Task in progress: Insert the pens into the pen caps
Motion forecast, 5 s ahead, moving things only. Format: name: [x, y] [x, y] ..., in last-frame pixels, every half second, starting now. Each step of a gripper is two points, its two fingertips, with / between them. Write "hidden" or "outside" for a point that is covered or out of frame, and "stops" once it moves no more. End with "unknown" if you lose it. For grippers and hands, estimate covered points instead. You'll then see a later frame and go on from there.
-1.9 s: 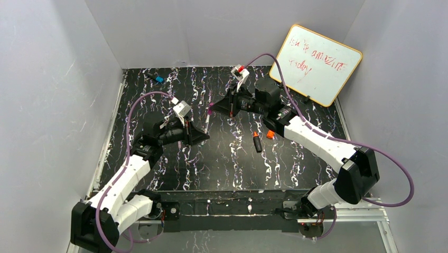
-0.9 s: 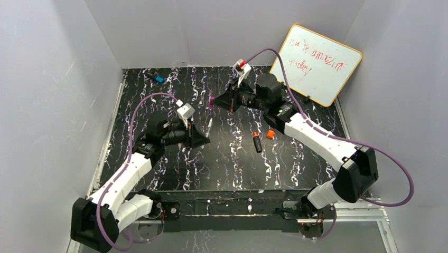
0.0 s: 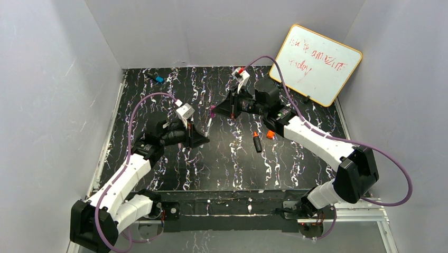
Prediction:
white pen: [207, 131] [208, 128] [208, 126] [208, 121] [206, 117] [206, 119] [206, 120] [207, 118] [209, 115] [207, 113] [203, 112]
magenta pen cap: [213, 112] [212, 112] [211, 111] [210, 107] [208, 103] [208, 106] [208, 106] [208, 105] [209, 102] [208, 100] [203, 99]
robot's left gripper: [209, 139]/[209, 139] [208, 137]/[208, 138] [211, 129]/[211, 129] [211, 124]/[212, 125] [210, 125]/[210, 125] [210, 126]/[210, 126] [210, 126]/[210, 126] [210, 124]/[211, 125] [213, 117]/[213, 118] [209, 118]/[209, 118] [206, 116]/[206, 116]
robot's right gripper: [213, 109]/[213, 109] [212, 110]/[213, 110] [212, 109]/[212, 108] [206, 116]/[211, 112] [205, 111]/[213, 105] [204, 103]/[209, 98] [203, 104]/[206, 102] [204, 103]/[205, 102] [206, 97]/[208, 96] [205, 100]/[206, 99] [203, 102]/[204, 100]

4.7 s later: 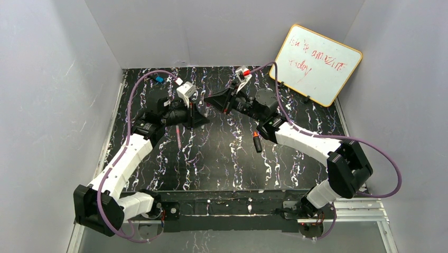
white pen: [206, 113] [201, 111] [195, 109] [191, 124] [188, 136] stops
magenta pen cap: [207, 101] [200, 97] [193, 94] hidden hidden hidden [192, 124] [192, 124] [192, 124] [192, 124] hidden
robot's left gripper: [208, 118]/[208, 118] [205, 116]/[206, 116] [205, 116]/[206, 116] [201, 116]/[201, 116] [195, 133]/[196, 132] [188, 140]/[189, 140] [182, 136]/[189, 136] [181, 123]/[189, 123] [178, 120]/[187, 119] [176, 120]/[186, 120] [172, 123]/[184, 122]
robot's right gripper: [205, 101]/[206, 100] [202, 102]/[203, 100] [199, 101]/[200, 100] [191, 93]/[199, 88] [224, 63]/[234, 58] [236, 101]/[246, 97] [251, 126]/[265, 127] [254, 140]/[266, 141] [252, 135]/[263, 134] [251, 139]/[260, 138] [253, 140]/[258, 139]

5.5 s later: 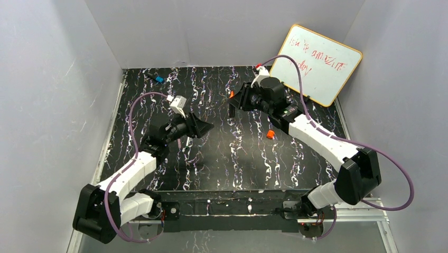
black highlighter with orange tip: [232, 104] [219, 108] [214, 111] [211, 113] [211, 113] [213, 116] [210, 121] [209, 122] stops
robot's left gripper: [207, 123]/[213, 124] [214, 122]/[220, 125] [211, 122]/[218, 124] [216, 122]/[218, 122] [215, 122]/[216, 122] [215, 126]/[216, 127] [211, 132]/[212, 133] [210, 134]/[211, 135] stops
robot's right gripper: [229, 100]/[234, 100] [216, 103]/[221, 103] [211, 104]/[216, 104] [208, 108]/[213, 107] [207, 108]/[214, 107] [241, 85]/[254, 87] [266, 125]/[279, 129] [268, 131]/[280, 135] [267, 133]/[278, 136] [269, 133]/[275, 134] [266, 124]/[272, 126]

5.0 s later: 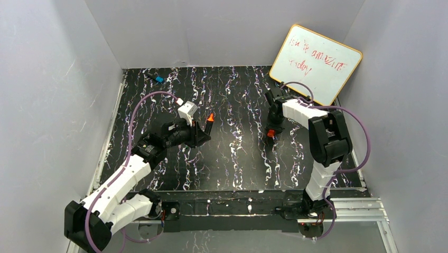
orange highlighter cap: [271, 133] hidden hidden [217, 93] [212, 101] hidden [211, 103] hidden hidden hidden [207, 113]
robot's right gripper: [269, 132]/[274, 133] [248, 97]/[254, 99] [224, 102]/[230, 102] [214, 95]/[220, 95] [206, 105]/[212, 104] [208, 103]/[214, 103] [211, 105]/[217, 105] [209, 109]/[215, 109] [208, 113]/[213, 112] [205, 115]/[210, 115] [204, 116]/[210, 116]

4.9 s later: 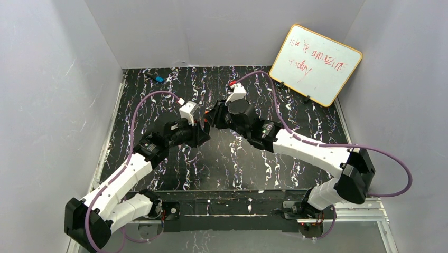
black highlighter with orange tip: [206, 126] [207, 125] [208, 124] [210, 123] [213, 123] [218, 127] stops
orange highlighter cap: [207, 113] [208, 111] [208, 112] hidden [216, 115] [219, 118] [221, 121] stops
robot's left gripper: [208, 135]/[209, 135] [209, 133]/[210, 134] [210, 135]/[211, 135] [212, 130]/[213, 131] [215, 133]/[216, 134] [223, 140]/[223, 141] stops
robot's right gripper: [204, 116]/[210, 116] [205, 115]/[210, 115] [205, 116]/[211, 115] [200, 120]/[214, 117] [225, 104]/[241, 95] [219, 122]/[220, 108] [219, 120]/[218, 108] [217, 119]/[216, 108] [216, 119]/[215, 110] [215, 117]/[215, 115] [213, 118]/[212, 116]

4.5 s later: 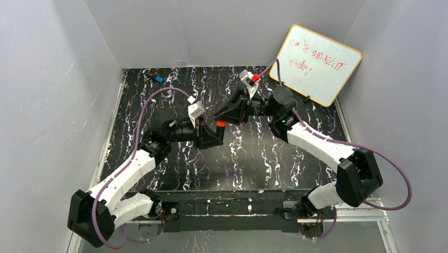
black highlighter with orange tip: [221, 129] [219, 129] [218, 129] [217, 126] [217, 122] [216, 120] [215, 117] [214, 115] [207, 129] [207, 136] [206, 137]
orange highlighter cap: [221, 122] [220, 122] [219, 122] [218, 119] [217, 116] [217, 113] [216, 111] [214, 109] [208, 122] [207, 129] [207, 131]
robot's left gripper: [223, 142]/[223, 143] [222, 141]/[222, 142] [220, 141]/[220, 142] [220, 136]/[220, 137] [219, 130]/[220, 131] [217, 127]/[217, 127] [217, 123]/[217, 124] [215, 122]/[215, 123] [209, 134]/[209, 136] [209, 139]/[210, 140] [208, 139]/[209, 140]
robot's right gripper: [215, 117]/[215, 114] [213, 118]/[213, 115] [213, 120]/[212, 118] [210, 116]/[210, 114] [210, 111]/[210, 108] [210, 109]/[210, 106] [209, 107]/[210, 104] [206, 108]/[206, 105] [201, 125]/[201, 122] [201, 131]/[201, 128] [202, 132]/[201, 129]

